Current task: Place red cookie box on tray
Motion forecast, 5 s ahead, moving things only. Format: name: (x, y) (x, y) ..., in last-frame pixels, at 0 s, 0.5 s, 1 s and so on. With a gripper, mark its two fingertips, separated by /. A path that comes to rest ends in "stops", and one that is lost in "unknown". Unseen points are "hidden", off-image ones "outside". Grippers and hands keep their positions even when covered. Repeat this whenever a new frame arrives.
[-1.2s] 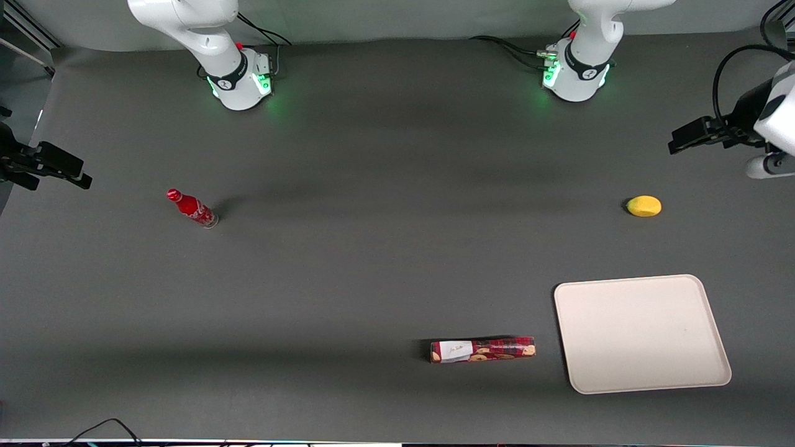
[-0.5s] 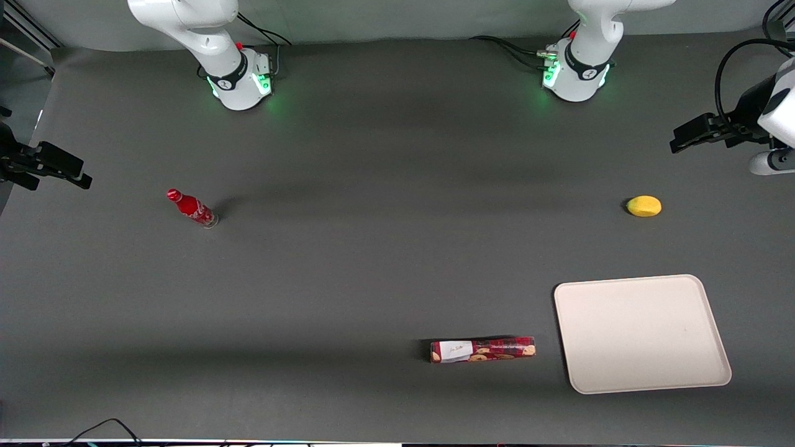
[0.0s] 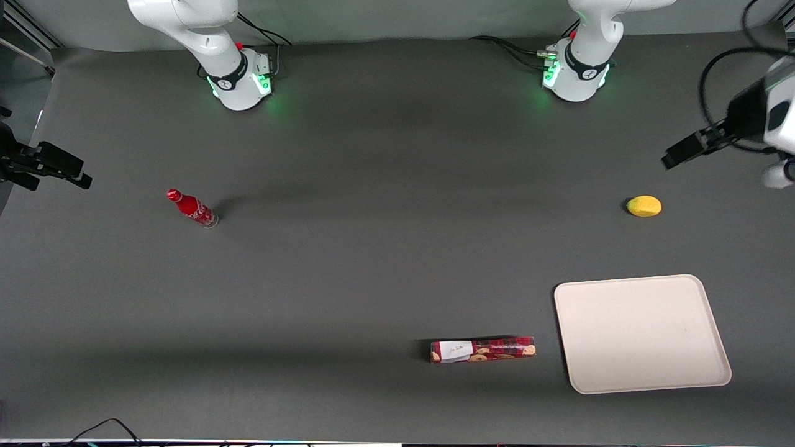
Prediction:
red cookie box: (482, 349) (482, 349) (482, 349) (482, 349) (482, 349) (483, 345) (496, 328) (563, 295) (655, 283) (700, 311) (713, 327)
gripper: (663, 165)/(709, 147) (607, 245)/(630, 205) (552, 337)/(557, 296) (487, 345)/(492, 309) (483, 353)/(488, 320) (486, 350)/(488, 334) (498, 337)/(499, 334) (566, 297)/(568, 294) (694, 275)/(697, 273) (746, 310)/(750, 310) (706, 335)/(710, 335)

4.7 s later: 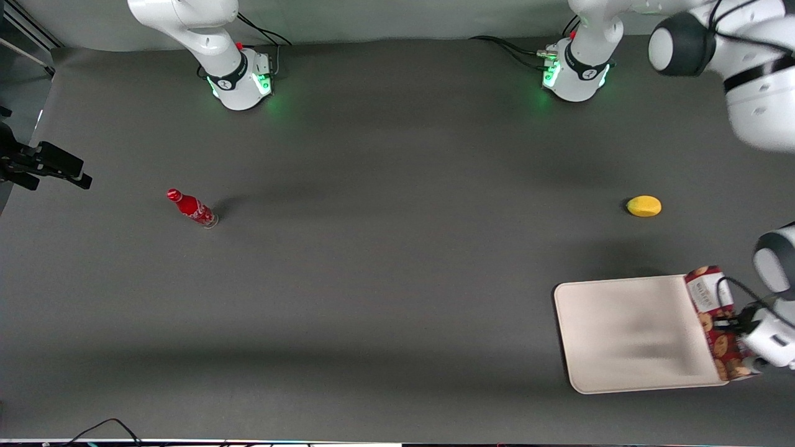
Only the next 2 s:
gripper: (721, 327)/(725, 327) (705, 336)/(721, 337) (741, 308)/(792, 306) (759, 195)/outside (682, 136)/(737, 132)

